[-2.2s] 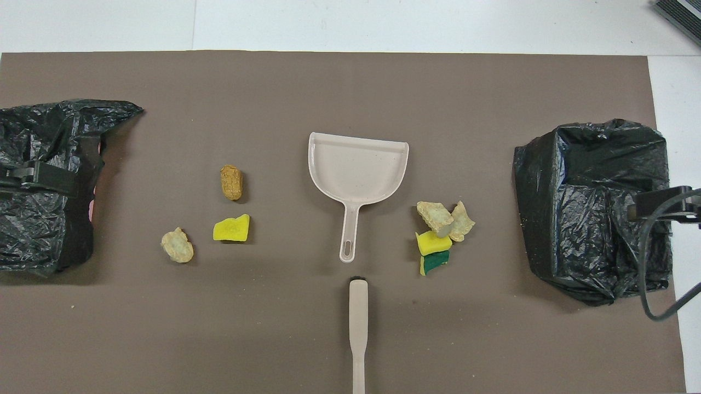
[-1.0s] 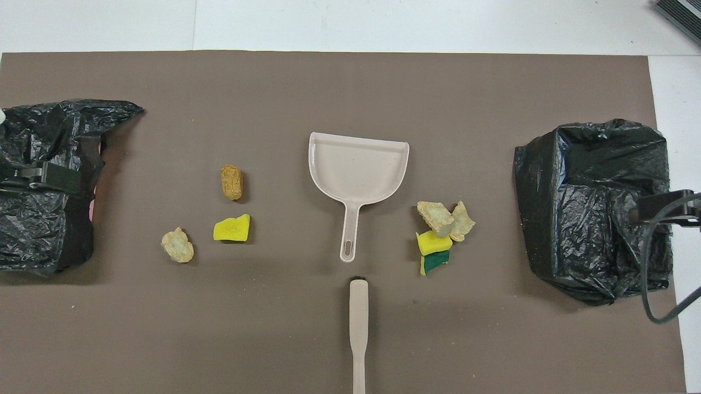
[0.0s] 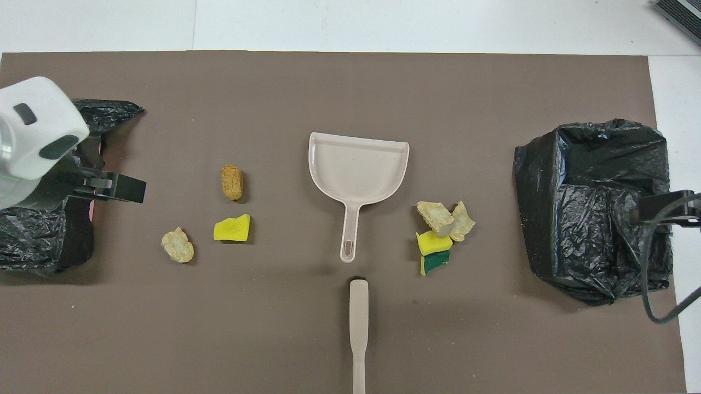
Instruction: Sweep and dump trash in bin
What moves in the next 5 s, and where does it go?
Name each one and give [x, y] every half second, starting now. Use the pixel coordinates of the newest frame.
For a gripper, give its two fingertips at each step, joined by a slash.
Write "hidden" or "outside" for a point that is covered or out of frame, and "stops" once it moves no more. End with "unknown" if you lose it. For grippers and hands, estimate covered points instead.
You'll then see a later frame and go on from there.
beige hand brush: [358, 345] [358, 345] [358, 345] [358, 345] [358, 345] [358, 345] [358, 345] [357, 345] [357, 345] [318, 331] [265, 299]
robot's left gripper: [160, 200]/[97, 190] [257, 252]/[196, 240] [329, 329]/[274, 314] [360, 369]/[312, 352] [374, 381]/[333, 365] [378, 386]/[338, 374] [369, 380]/[346, 374] [361, 376]/[347, 373] [346, 369]/[334, 367] [307, 348]/[295, 348] [245, 302]/[233, 305]
robot's right gripper: outside/[636, 217] outside/[638, 218] outside/[638, 218] outside/[639, 219] outside/[639, 220] outside/[642, 221] outside/[645, 222] outside/[645, 222] outside/[645, 223] outside/[637, 226] [546, 202]/[490, 195]

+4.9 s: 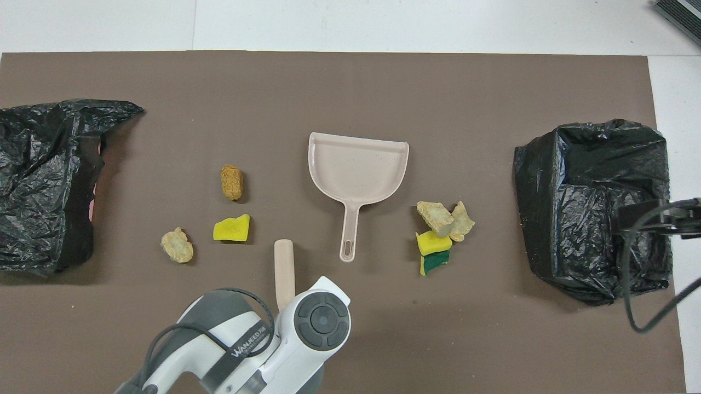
beige dustpan: [357, 182] [357, 182] [357, 182] [357, 182] [355, 185] [356, 181] [353, 196] [348, 215] [339, 220] [325, 232] [322, 241]
beige hand brush: [286, 309] [175, 258] [154, 247] [186, 242] [198, 234] [158, 252] [150, 265] [167, 262] [182, 254] [202, 235] [197, 231]
yellow sponge piece: [232, 229] [232, 229] [232, 229] [235, 227] [240, 223] [242, 221] [242, 221] [242, 221] [244, 220] [250, 219] [256, 219]
small croissant piece: [177, 245] hidden hidden hidden hidden [182, 250] [184, 248] [187, 245] [203, 241] [232, 235] [236, 235]
robot's left gripper: [261, 311]/[249, 313] [189, 281]/[176, 285] [167, 269]/[155, 273] [206, 266]/[194, 268] [220, 252]/[208, 253] [157, 281]/[143, 284] [151, 298]/[138, 301] [197, 277]/[186, 279] [216, 262]/[205, 263] [184, 250]/[173, 249] [194, 252]/[183, 252]
robot's right gripper: [580, 207]/[522, 201] [443, 192]/[399, 180] [381, 214]/[340, 205] [371, 228]/[335, 221] [355, 237]/[342, 235] [379, 234]/[365, 236] [409, 225]/[401, 237] [392, 236]/[388, 249] [384, 239]/[380, 252] [380, 244]/[375, 258] [379, 251]/[375, 264]

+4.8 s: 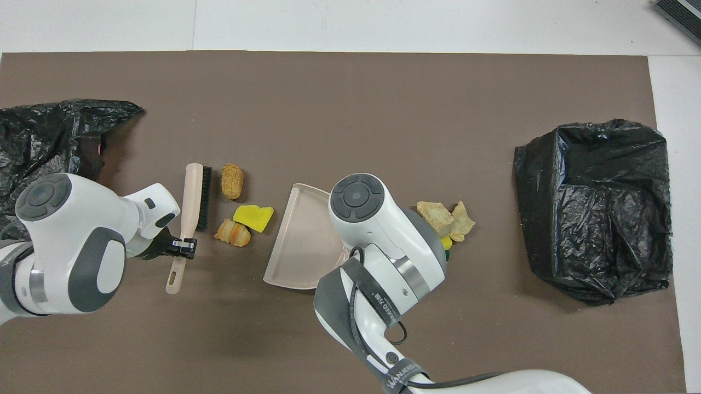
beige dustpan: [322, 241] [322, 241] [322, 241] [322, 241] [322, 241] [322, 241] [322, 241] [323, 239] [332, 227] [446, 190] [518, 185]
beige hand brush: [188, 227] [215, 240] [254, 267] [279, 286] [253, 264] [228, 240] [260, 254] [251, 248] [244, 246] [276, 275] [294, 301]
brown nugget: [232, 182] [252, 188] [274, 192] [284, 194] [284, 194] [284, 194] [326, 223] [323, 217] [334, 202] [457, 163] [527, 157]
yellow sponge piece: [254, 218] [261, 220] [305, 228] [334, 233] [334, 233] [334, 233] [334, 248] [333, 244] [341, 231] [458, 198] [531, 193]
small croissant piece: [232, 233] [245, 239] [292, 252] [324, 259] [323, 259] [323, 259] [313, 264] [309, 263] [315, 249] [418, 214] [488, 209]
robot's left gripper: [191, 252]/[180, 251] [210, 260]/[199, 258] [251, 294]/[240, 290] [278, 315]/[267, 310] [227, 276]/[216, 273] [226, 261]/[217, 256] [242, 276]/[236, 267] [240, 271]/[229, 267] [241, 270]/[230, 269] [281, 300]/[269, 299] [309, 332]/[298, 332]
robot's right gripper: [380, 250]/[376, 263] [379, 252]/[374, 265] [380, 252]/[375, 265] [380, 252]/[375, 265] [379, 252]/[375, 265] [379, 252]/[375, 265] [379, 252]/[375, 265] [379, 250]/[374, 263] [429, 229]/[422, 242] [527, 224]/[517, 238] [664, 220]/[657, 235]

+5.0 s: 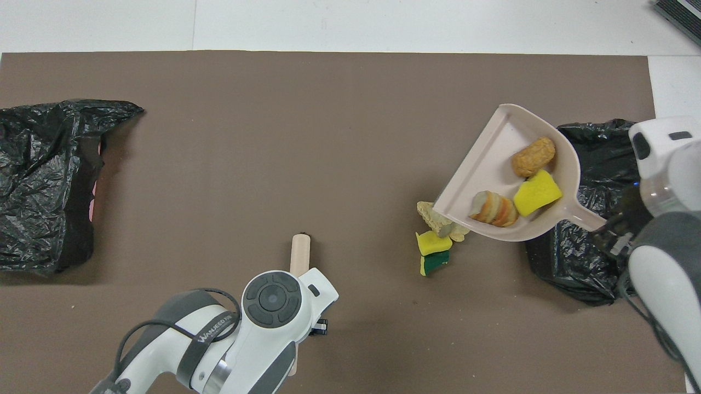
beige dustpan: [525, 185] [666, 210] [667, 211] [665, 210] [661, 208] [658, 204] [656, 197] [654, 193] [654, 197] [655, 204] [658, 206]
brown nugget: [533, 156] [672, 183] [649, 186] [618, 193] [575, 202] stops
yellow sponge piece: [538, 193] [685, 216] [678, 213] [666, 213] [652, 212] [649, 211] [642, 211] hidden hidden hidden [619, 225]
small croissant piece: [494, 209] [645, 238] [644, 240] [630, 246] [576, 255] stops
robot's left gripper: [311, 332]/[300, 332] [317, 331]/[302, 333] [310, 288]/[269, 298] [272, 223]/[230, 229] [204, 196]/[161, 196] [123, 184]/[73, 182] [124, 184]/[74, 181] [117, 177]/[65, 174] [106, 176]/[49, 172] [94, 199]/[35, 196] [92, 202]/[32, 199]
robot's right gripper: [678, 219]/[671, 234] outside outside outside outside outside outside outside outside outside outside

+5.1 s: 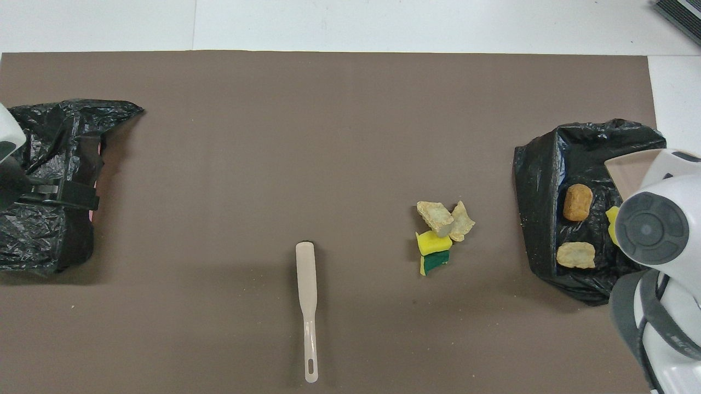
beige dustpan: [658, 206] [655, 202] [609, 188] [533, 182] [459, 163] [386, 136] [335, 132] [324, 135] [320, 144] stops
robot's right gripper: outside outside outside/[699, 225] [582, 242]/[563, 252] [490, 248]/[472, 253] [393, 200]/[377, 201] [329, 185]/[315, 184] [323, 188]/[309, 187] [329, 185]/[298, 182] [338, 216]/[289, 213] [330, 302]/[282, 306]

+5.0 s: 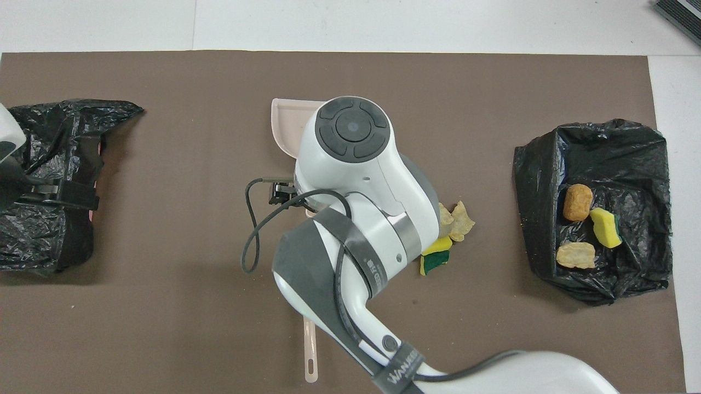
beige dustpan: [320, 144] [320, 144] [320, 144] [320, 144] [320, 144] [320, 144] [326, 144] [327, 142] [313, 156] [294, 188] [287, 202]
beige hand brush: [308, 310] [308, 310] [308, 310] [307, 309] [327, 304] [406, 288] [481, 255] [488, 255] [483, 256] [497, 260] [512, 267]
pale bread scrap: [435, 217] [435, 217] [435, 217] [435, 217] [435, 217] [435, 217] [435, 217] [434, 217] [420, 219] [405, 221] [405, 221]
pale bread scrap: [460, 222] [460, 222] [460, 222] [460, 222] [460, 222] [460, 222] [460, 222] [458, 225] [443, 230] [428, 232] [428, 232]
yellow sponge piece: [433, 242] [433, 242] [433, 242] [433, 242] [433, 242] [433, 242] [433, 242] [432, 244] [416, 248] [400, 252] [400, 252]
green and yellow sponge piece: [434, 262] [434, 262] [434, 262] [434, 262] [434, 262] [434, 262] [434, 262] [433, 263] [423, 265] [413, 267] [413, 267]
robot's left gripper: [98, 202]/[39, 198] [138, 192]/[80, 183] [214, 173]/[163, 165] [273, 167]/[227, 161] [322, 173]/[281, 166] [335, 188]/[296, 179] [327, 194]/[303, 188] [316, 188]/[302, 185] [274, 199]/[261, 191] [235, 216]/[229, 203] [232, 226]/[230, 211]
robot's right gripper: [331, 299]/[282, 303] [334, 335]/[291, 341] [329, 345]/[295, 352] [320, 340]/[308, 342] [366, 342]/[353, 344] [454, 310]/[440, 311] [512, 277]/[499, 280] [501, 288]/[489, 291] [474, 295]/[463, 297] [524, 293]/[511, 295] [505, 312]/[492, 313]

